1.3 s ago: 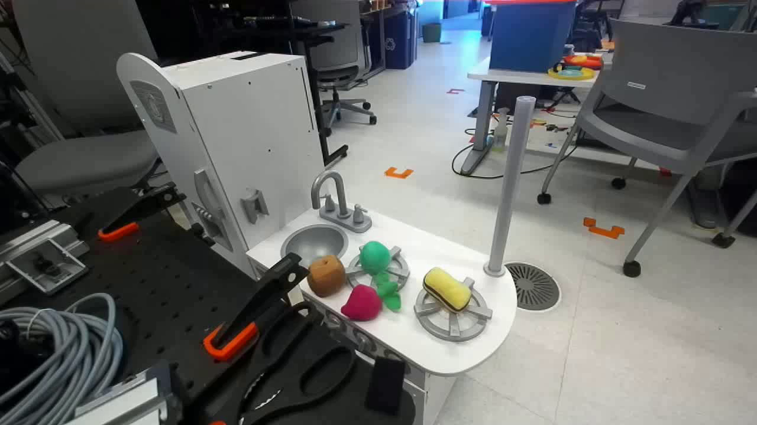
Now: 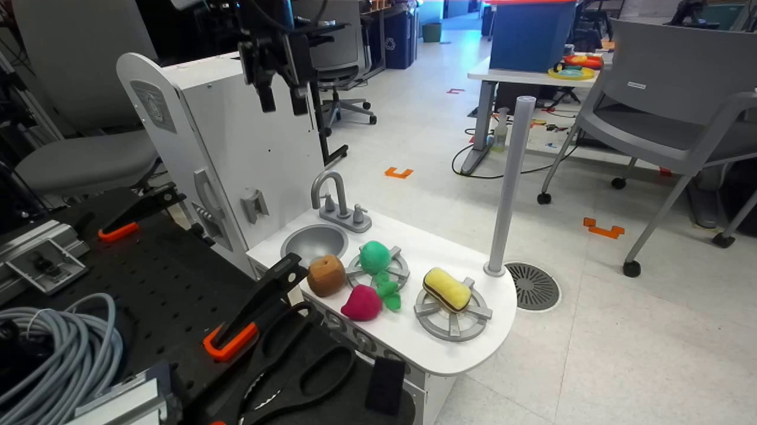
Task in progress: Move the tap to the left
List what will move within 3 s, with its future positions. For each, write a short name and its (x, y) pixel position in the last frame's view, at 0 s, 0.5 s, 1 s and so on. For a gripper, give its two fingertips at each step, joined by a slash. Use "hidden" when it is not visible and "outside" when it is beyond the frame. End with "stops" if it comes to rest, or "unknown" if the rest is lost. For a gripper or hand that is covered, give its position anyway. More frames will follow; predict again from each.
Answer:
gray toy faucet spout: (330, 192) (330, 192) (330, 192) (334, 194) (343, 194) stops
gripper: (302, 115)/(273, 113) (309, 180)/(282, 172) (323, 184)/(295, 179) (344, 204)/(317, 199) (365, 196)/(338, 190) (416, 186)/(389, 179) unknown

